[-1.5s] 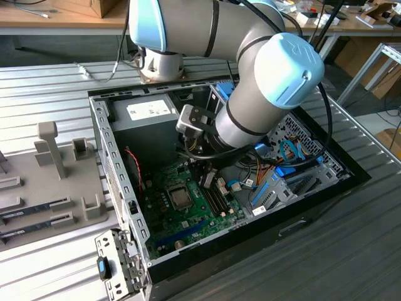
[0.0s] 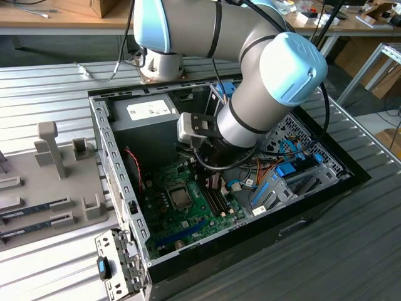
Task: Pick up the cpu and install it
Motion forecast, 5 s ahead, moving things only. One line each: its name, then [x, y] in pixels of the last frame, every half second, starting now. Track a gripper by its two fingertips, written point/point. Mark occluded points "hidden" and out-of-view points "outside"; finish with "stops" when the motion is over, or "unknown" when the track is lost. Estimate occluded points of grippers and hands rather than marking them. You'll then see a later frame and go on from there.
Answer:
gripper: [193, 176]/[193, 176] [191, 166]/[191, 167] [191, 160]/[191, 160] [189, 155]/[189, 156] [187, 154]/[187, 154] [186, 152]/[186, 152] [186, 151]/[186, 151] [184, 152]/[184, 152] [182, 156]/[182, 157] [184, 164]/[184, 164] [185, 170]/[185, 170]

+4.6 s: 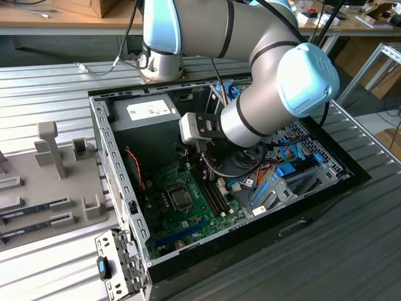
gripper: [184, 165]/[184, 165] [185, 170]/[185, 170] [186, 169]/[186, 170] [186, 168]/[187, 168] [189, 173]/[189, 173] [190, 174]/[190, 174] [191, 170]/[191, 171] [197, 170]/[197, 170] stops

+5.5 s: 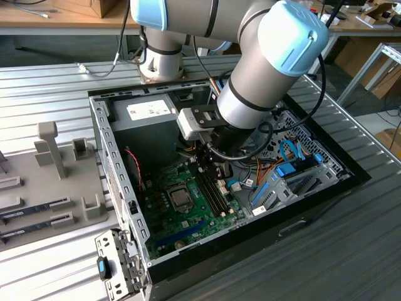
gripper: [196, 171]/[196, 171] [195, 172]/[195, 172] [194, 172]/[194, 173] [194, 175]/[194, 175] [194, 178]/[194, 178] [195, 180]/[195, 180] [195, 183]/[196, 183] [196, 186]/[196, 186] [196, 190]/[196, 190] [195, 192]/[195, 192] [195, 195]/[195, 195]

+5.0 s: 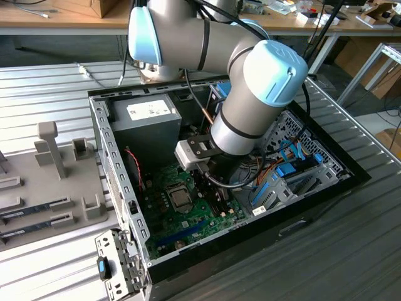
gripper: [195, 195]/[195, 195] [196, 199]/[196, 199] [197, 202]/[197, 202] [198, 205]/[198, 205] [198, 205]/[198, 205] [200, 205]/[200, 205] [203, 205]/[203, 205] [204, 206]/[204, 206] [205, 204]/[205, 205] [208, 199]/[208, 200] [209, 194]/[209, 195]

